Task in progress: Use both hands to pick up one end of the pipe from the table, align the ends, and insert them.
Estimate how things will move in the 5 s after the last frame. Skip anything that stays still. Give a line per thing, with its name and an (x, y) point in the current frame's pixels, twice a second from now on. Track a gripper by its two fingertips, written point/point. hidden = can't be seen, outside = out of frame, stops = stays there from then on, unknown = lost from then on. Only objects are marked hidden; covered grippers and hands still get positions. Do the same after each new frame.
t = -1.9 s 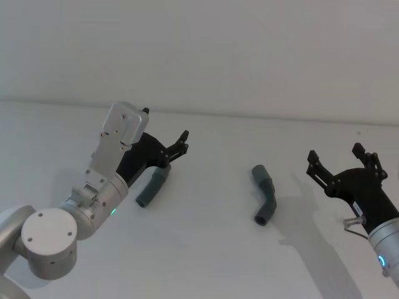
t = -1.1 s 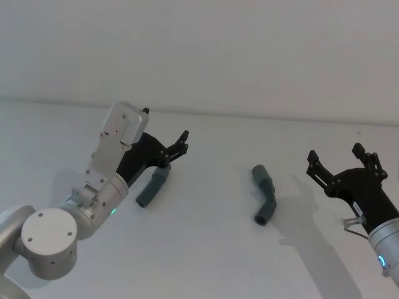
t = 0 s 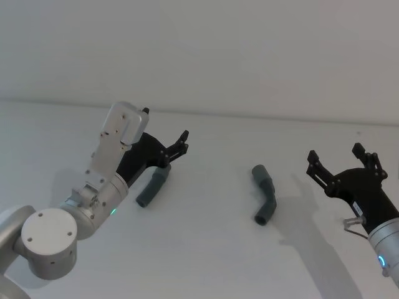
left gripper: (147, 110)/(186, 132) (147, 110)/(186, 132) (147, 110)/(186, 132) (148, 105)/(188, 127) (144, 110)/(182, 127) (143, 131)/(181, 145) (140, 143)/(178, 158) (140, 149)/(177, 164) (141, 158)/(178, 171) (140, 162)/(177, 175) (138, 166)/(174, 180)
right gripper: (312, 152)/(357, 145) (312, 152)/(357, 145) (312, 152)/(357, 145) (308, 151)/(353, 143) (291, 151)/(335, 139) (274, 159)/(315, 147) (259, 165)/(299, 154) (249, 169)/(287, 158) (246, 173)/(283, 161) (247, 176)/(284, 165) (247, 180)/(283, 169)

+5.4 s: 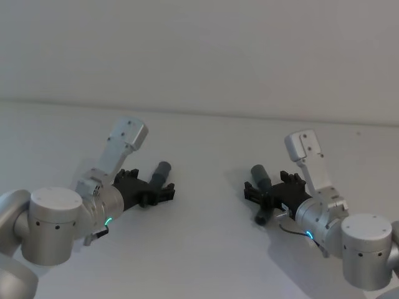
gray pipe with white connector: (155, 183) (156, 182) (156, 181) (156, 180) (154, 179) (154, 179) (154, 178) (154, 178) (156, 174) (164, 161) (172, 145)
bent gray pipe: (265, 194) (265, 194) (264, 194) (263, 193) (263, 193) (264, 193) (266, 193) (266, 192) (268, 185) (277, 166) (289, 147)
left gripper: (136, 170)/(172, 184) (137, 169)/(173, 184) (143, 171)/(170, 182) (147, 172)/(167, 180) (148, 172)/(165, 179) (149, 173)/(164, 179) (149, 173)/(163, 179) (150, 173)/(163, 179) (152, 169)/(165, 176) (160, 155)/(172, 164) (169, 138)/(179, 149)
right gripper: (247, 183)/(283, 173) (248, 182)/(284, 172) (248, 181)/(285, 171) (248, 180)/(285, 170) (250, 178)/(282, 169) (255, 177)/(277, 170) (259, 176)/(274, 172) (261, 176)/(273, 172) (262, 169)/(275, 164) (270, 150)/(283, 144) (281, 131)/(293, 122)

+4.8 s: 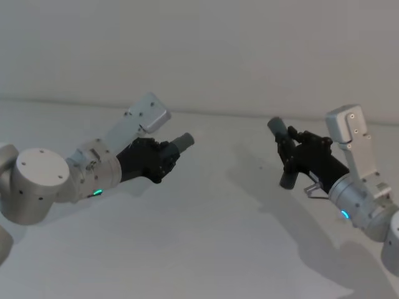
gray pipe with white connector: (170, 150) (176, 136) (177, 128) (176, 124) (181, 123) (190, 123) (193, 123) stops
bent gray pipe: (286, 153) (295, 138) (294, 137) (287, 147) (284, 152) (272, 151) (267, 150) (265, 150) (267, 150) (268, 150) (271, 139)
left gripper: (166, 143)/(177, 153) (174, 129)/(181, 142) (176, 120)/(180, 135) (177, 115)/(178, 129) (181, 114)/(183, 129) (191, 112)/(191, 129) (194, 112)/(194, 130) stops
right gripper: (279, 136)/(291, 128) (285, 124)/(297, 113) (282, 132)/(292, 117) (279, 151)/(288, 135) (276, 157)/(284, 140) (264, 157)/(271, 139) (259, 157)/(266, 139) (257, 158)/(262, 140) (259, 158)/(263, 140) (260, 158)/(264, 140) (263, 147)/(268, 129)

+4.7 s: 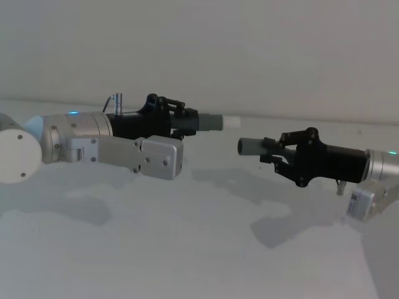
bent gray pipe: (269, 149) (273, 132) (275, 126) (275, 125) (273, 131) (272, 134) (274, 127) (274, 123) (273, 126) (271, 126) (270, 127)
right gripper: (261, 158)/(265, 140) (265, 140)/(270, 122) (266, 134)/(272, 115) (266, 132)/(272, 114) (264, 139)/(269, 121) (264, 143)/(268, 125) (264, 135)/(269, 116) (265, 131)/(270, 112) (264, 133)/(269, 115) (263, 134)/(267, 115) (261, 135)/(265, 116)

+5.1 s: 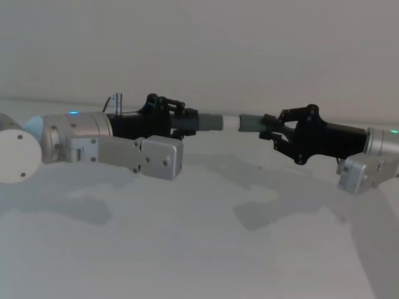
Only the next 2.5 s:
bent gray pipe: (269, 127) (266, 128) (263, 126) (264, 129) (264, 132) (265, 134)

